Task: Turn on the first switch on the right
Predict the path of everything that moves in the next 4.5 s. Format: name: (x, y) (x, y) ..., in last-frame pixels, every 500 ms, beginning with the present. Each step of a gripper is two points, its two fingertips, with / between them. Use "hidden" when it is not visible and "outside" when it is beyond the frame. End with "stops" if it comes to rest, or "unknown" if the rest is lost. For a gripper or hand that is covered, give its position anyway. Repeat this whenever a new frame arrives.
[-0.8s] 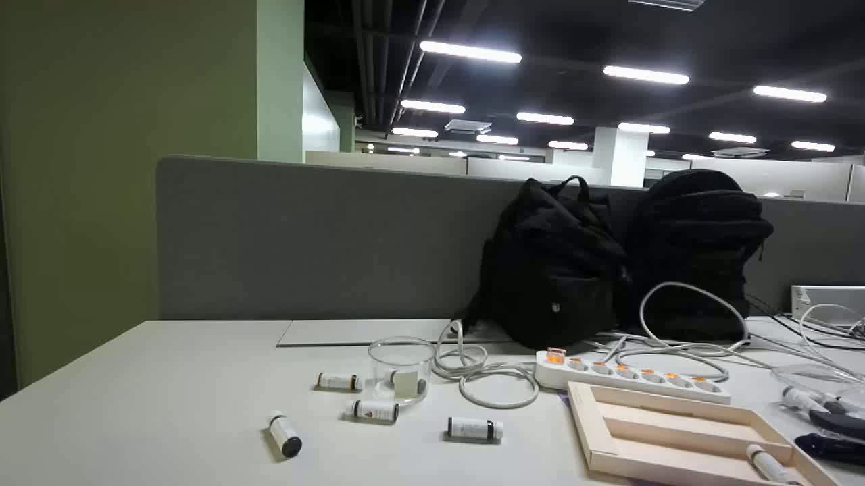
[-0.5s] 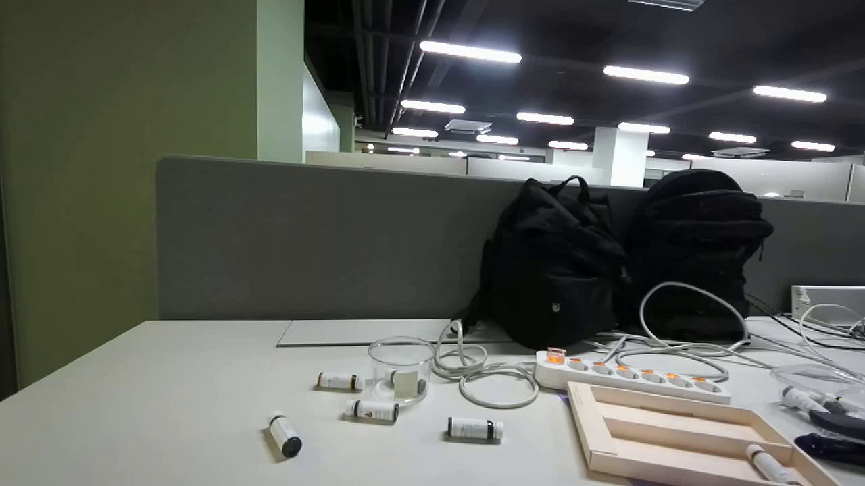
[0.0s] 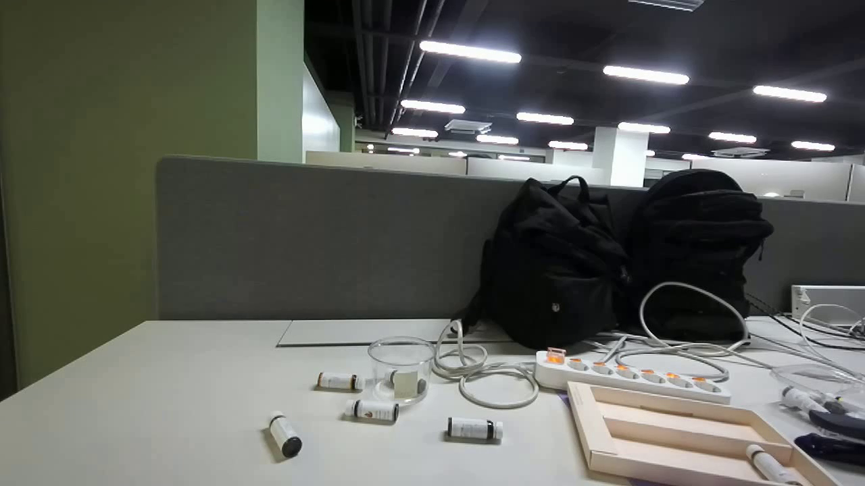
black robot gripper: outside (769, 193)/(806, 194) (697, 254)/(722, 257) (691, 269)/(709, 271) (692, 311)/(707, 313) (694, 340)/(705, 343) (695, 364)/(703, 367) (691, 373)/(699, 375) (697, 379)/(704, 381) (712, 383)/(719, 386)

